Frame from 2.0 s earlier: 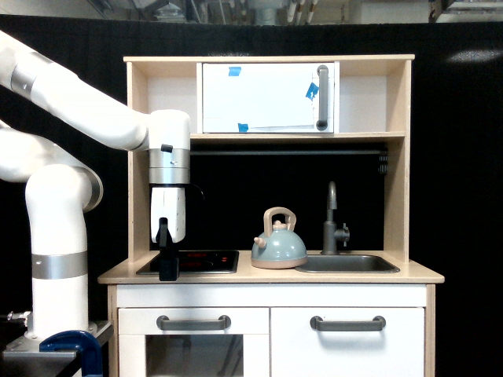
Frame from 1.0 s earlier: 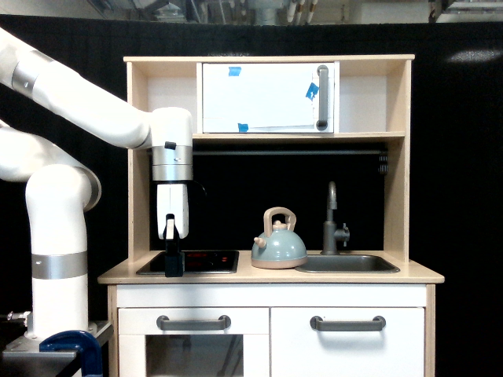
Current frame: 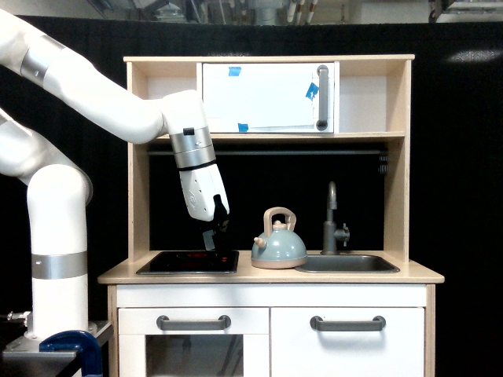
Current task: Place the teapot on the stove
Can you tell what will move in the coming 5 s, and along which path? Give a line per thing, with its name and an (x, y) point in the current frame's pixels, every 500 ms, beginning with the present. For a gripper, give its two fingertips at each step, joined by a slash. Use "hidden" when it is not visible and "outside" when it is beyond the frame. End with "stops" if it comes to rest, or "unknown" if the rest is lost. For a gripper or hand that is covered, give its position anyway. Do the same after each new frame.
blue toy teapot: (279, 242) (279, 242) (279, 242) (279, 242) (279, 242) (279, 242) (279, 242) (277, 241) (275, 239) (273, 237) (271, 235)
gripper: (196, 243)/(221, 251) (222, 223)/(249, 228) (240, 217)/(272, 218) (235, 217)/(267, 219) (238, 215)/(270, 217) (241, 213)/(273, 214) (244, 212)/(276, 215) (247, 210)/(280, 213) (263, 214)/(267, 214) stops

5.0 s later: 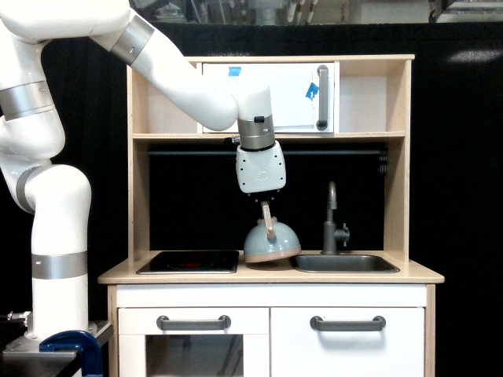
blue toy teapot: (271, 235) (268, 238) (265, 241) (266, 241) (266, 241) (263, 236) (245, 229) (210, 232) (190, 237) (190, 239) (189, 242)
gripper: (265, 211)/(265, 211) (257, 207)/(257, 207) (237, 207)/(237, 207) (230, 212)/(230, 212) (220, 212)/(220, 212) (208, 213)/(208, 213) (201, 212)/(201, 212) (199, 211)/(199, 211) (204, 211)/(204, 211) (203, 212)/(203, 212) (185, 211)/(217, 209)

